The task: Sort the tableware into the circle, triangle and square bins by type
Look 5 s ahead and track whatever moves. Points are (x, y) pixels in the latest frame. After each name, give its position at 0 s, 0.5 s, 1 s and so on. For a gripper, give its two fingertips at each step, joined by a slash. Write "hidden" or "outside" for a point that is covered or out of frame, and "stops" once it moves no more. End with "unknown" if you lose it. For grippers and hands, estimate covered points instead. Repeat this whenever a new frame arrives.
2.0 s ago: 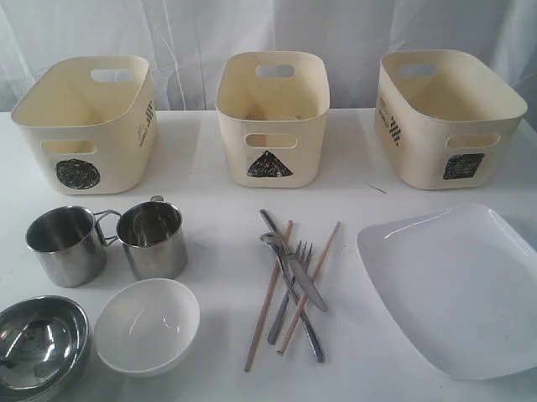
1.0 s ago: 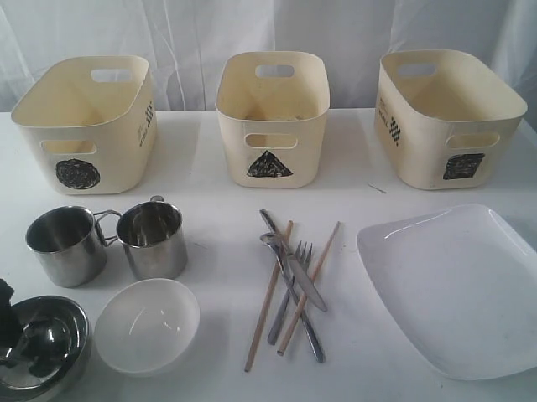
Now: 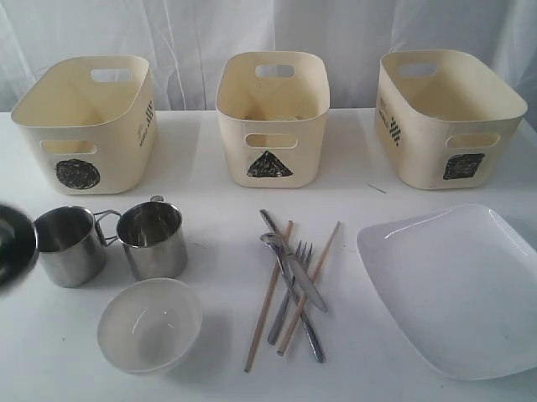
steel bowl: (3, 248) hidden (69, 57) (76, 136) (77, 138) (77, 138) (77, 138) (77, 138) (77, 138) (76, 140) (75, 143)
steel mug: (69, 246) (69, 246) (69, 246) (69, 246) (69, 246) (69, 246) (43, 174) (21, 32) (57, 56) (70, 79) (78, 102)
robot's left gripper: outside outside outside outside (0, 172)/(45, 173) (34, 166)/(75, 159) (53, 167)/(60, 166) outside outside (19, 29)/(71, 18) (90, 125)/(133, 105)

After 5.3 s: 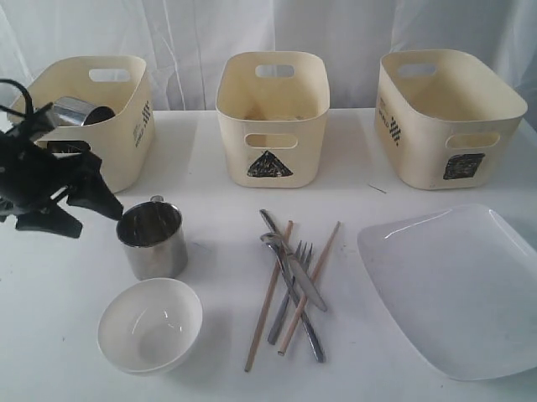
steel mug: (153, 240) (142, 244) (122, 228) (115, 179) (108, 131) (105, 103) stops
white bowl: (150, 327) (150, 327) (150, 327) (150, 327) (150, 327) (150, 327) (150, 327) (150, 327) (150, 327) (150, 327) (154, 312)
robot's left gripper: (88, 190)/(133, 170) (80, 201)/(125, 180) (92, 186)/(101, 182) (34, 45)/(41, 43) outside outside (150, 133)/(151, 132) outside (32, 171)/(41, 172) (110, 247)/(155, 243) (136, 231)/(151, 232)

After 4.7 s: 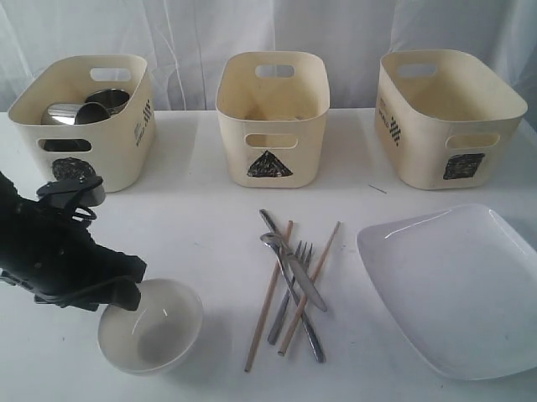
white bowl: (150, 327) (156, 301) (157, 288) (175, 268) (186, 259) (183, 261) (185, 249) (188, 242) hidden hidden (49, 12)
robot's left gripper: (120, 248)/(163, 244) (143, 244)/(150, 245) (146, 256)/(149, 257) (135, 229)/(166, 227) (157, 251)/(187, 241) (143, 214)/(172, 201) (192, 148)/(214, 163) (183, 153)/(207, 163) (224, 216)/(248, 239) (121, 49)/(136, 65) outside

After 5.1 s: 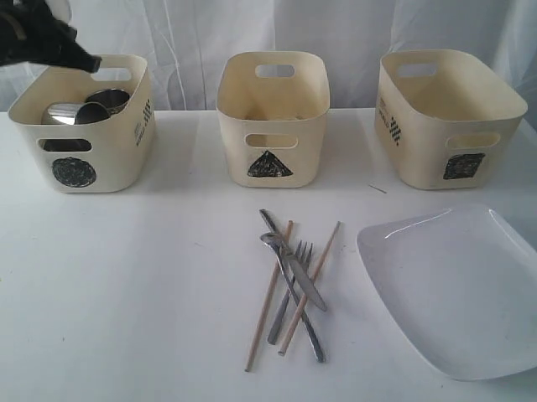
white bowl: (49, 12) (96, 87) (102, 87) stops
robot's right gripper: outside outside outside outside outside outside outside outside outside outside (268, 228)/(268, 228)

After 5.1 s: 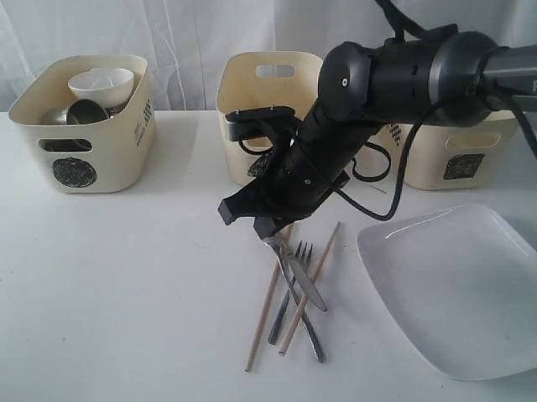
steel spoon: (292, 294) (295, 297) (295, 299) (246, 200) (229, 97) (245, 81) (261, 97) (277, 112) hidden hidden hidden
steel knife: (294, 262) (296, 259) (293, 253) (284, 246) stops
steel fork: (289, 291) (289, 291) (289, 291) (287, 290) (286, 289) (286, 289) (286, 289) (286, 289) (286, 289) (286, 287) (289, 260)
wooden chopstick: (309, 288) (320, 290) (345, 295) (367, 289) (360, 281) stops
robot's right gripper: (261, 231)/(264, 230) (257, 266)/(287, 255) (260, 272)/(282, 264) (245, 197)/(251, 196) (240, 61)/(243, 63) (276, 7)/(280, 9) (293, 53)/(296, 54) (276, 84)/(290, 88) (278, 163)/(288, 161) (281, 257)/(308, 232) (281, 266)/(306, 243)

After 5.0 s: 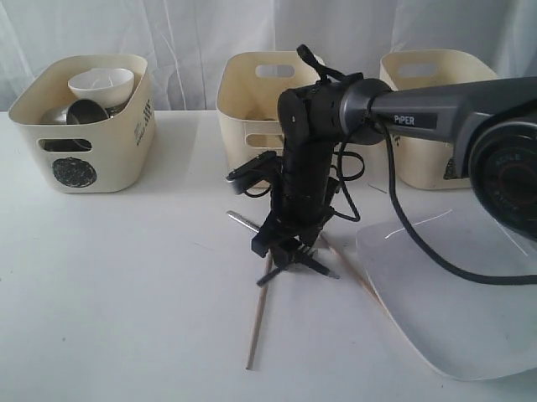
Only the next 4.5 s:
steel knife: (284, 246) (284, 240) (260, 123) (260, 54) (271, 117) (268, 125) (265, 133) (263, 139) stops
steel fork: (289, 260) (328, 283) (330, 296) (330, 296) (330, 296) (330, 296) (330, 296) (330, 296) (308, 286) (269, 114)
robot's right gripper: (281, 266)/(306, 243) (292, 255)/(300, 247) (267, 144)/(278, 137) (253, 67)/(265, 65) (261, 102)/(277, 99) (322, 226)/(322, 226) (301, 292)/(326, 284) (310, 299)/(334, 291) (307, 288)/(310, 287) (247, 81)/(250, 82)

